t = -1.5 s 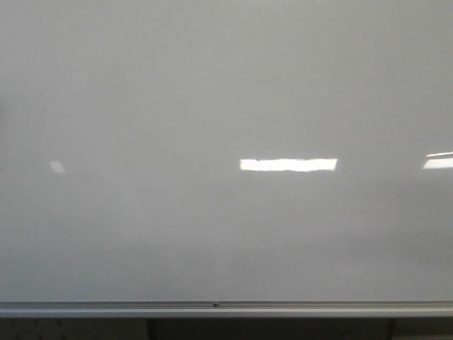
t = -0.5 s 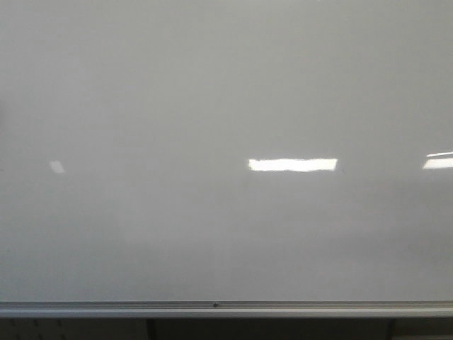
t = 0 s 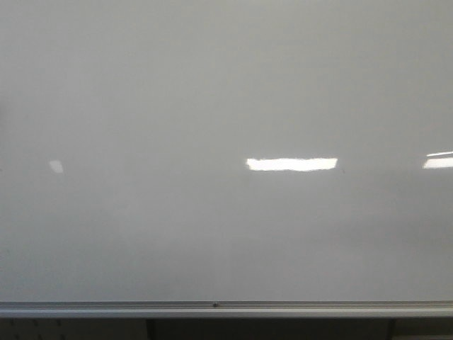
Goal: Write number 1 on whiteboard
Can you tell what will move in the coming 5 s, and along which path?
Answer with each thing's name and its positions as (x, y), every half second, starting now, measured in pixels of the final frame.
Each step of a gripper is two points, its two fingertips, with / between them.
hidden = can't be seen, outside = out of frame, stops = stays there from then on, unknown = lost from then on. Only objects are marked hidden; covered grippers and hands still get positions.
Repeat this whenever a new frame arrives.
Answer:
white marker with black tip and taped barrel: hidden hidden hidden hidden hidden hidden hidden hidden hidden (49, 149) (136, 154)
left gripper: outside outside outside outside outside outside outside outside outside (38, 185)/(49, 160) (122, 198)/(131, 181)

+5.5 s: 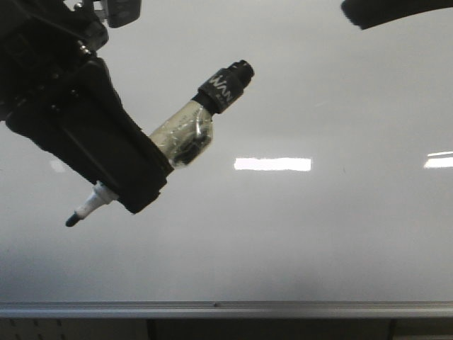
white marker with black tip and taped barrel: (166, 142) (185, 147) (185, 146) (188, 144) (236, 114) (312, 66) (387, 18) (426, 0) (415, 8) (383, 38) (382, 50)
left gripper: (147, 202)/(157, 181) (163, 212)/(176, 190) (165, 211)/(177, 188) (168, 210)/(179, 187) (180, 187)/(186, 172) (200, 151)/(195, 149) (217, 116)/(204, 125) (200, 89)/(203, 74) outside outside outside
right gripper: (322, 0)/(348, 16) (266, 1)/(298, 51) (229, 22)/(259, 94) (198, 41)/(238, 112) (245, 37)/(277, 90) (338, 18)/(352, 44) (428, 0)/(425, 0) outside outside (393, 16)/(400, 21) (390, 27)/(397, 33)

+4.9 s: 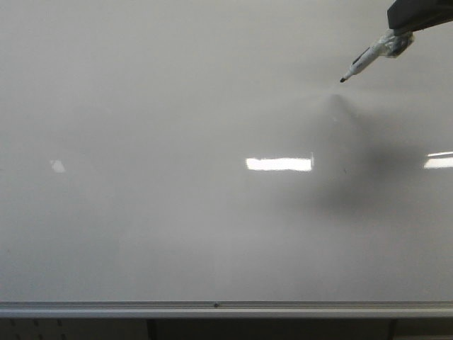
white marker with black tip and taped barrel: (383, 46) (379, 65) (376, 84) (376, 73) (357, 62) (327, 52) (288, 45) (261, 38) (214, 38) (130, 48) hidden
left gripper: outside outside outside outside outside (191, 57)/(183, 32) (245, 84)/(236, 59) (284, 103)/(275, 84) (226, 94)/(219, 81) (139, 89)/(134, 75) outside
right gripper: (391, 23)/(398, 29) (386, 42)/(393, 50) (379, 58)/(386, 66) (377, 42)/(386, 50) (360, 24)/(374, 31) (335, 6)/(353, 10) (303, 0)/(324, 1) (283, 0)/(306, 0) outside outside outside

